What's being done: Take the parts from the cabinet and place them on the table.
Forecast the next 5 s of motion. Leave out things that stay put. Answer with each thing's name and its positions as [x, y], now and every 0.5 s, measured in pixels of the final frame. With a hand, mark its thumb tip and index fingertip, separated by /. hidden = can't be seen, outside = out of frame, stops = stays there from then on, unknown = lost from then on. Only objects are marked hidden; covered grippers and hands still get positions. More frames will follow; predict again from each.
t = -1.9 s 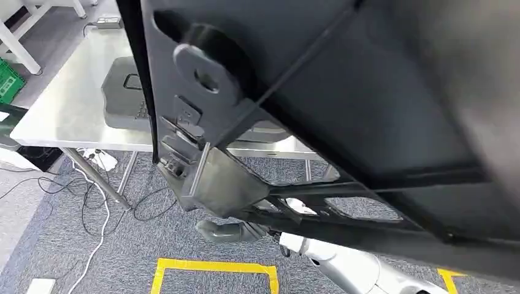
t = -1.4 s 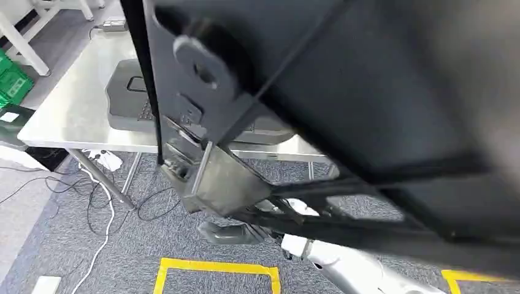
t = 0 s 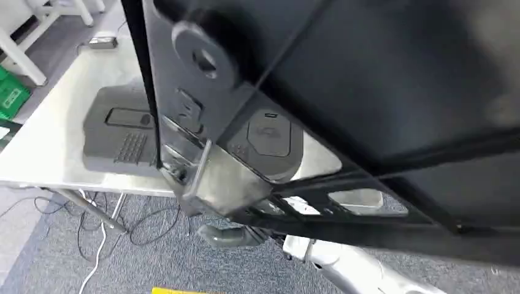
black plastic license plate holder: [312, 123] [316, 123] [319, 123] [309, 110] [314, 110] [313, 109] [312, 109] [262, 123] [180, 148] [98, 172] [117, 155]
right five-fingered robot hand: [200, 231]/[232, 173] [201, 229]/[234, 172] [202, 228]/[236, 171] [189, 218]/[224, 163] [193, 216]/[229, 162] [191, 216]/[226, 161] [188, 215]/[224, 161] [180, 207]/[204, 158] [169, 194]/[173, 153] [158, 181]/[142, 148] [183, 162]/[169, 133]

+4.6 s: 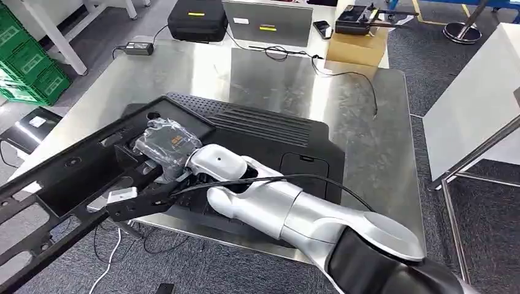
black plastic license plate holder: [81, 177] [125, 150] [171, 128] [197, 127] [207, 129] [208, 129] [211, 131] [214, 133] [215, 134] [215, 134] [221, 133]
right five-fingered robot hand: [156, 179]/[136, 147] [189, 157]/[178, 130] [223, 140]/[218, 116] [240, 139]/[235, 118] [243, 142]/[237, 118] [236, 144]/[223, 113] [288, 162]/[288, 102] [341, 180]/[353, 91] [437, 218]/[439, 99] [503, 250]/[494, 114] [517, 262]/[509, 119]

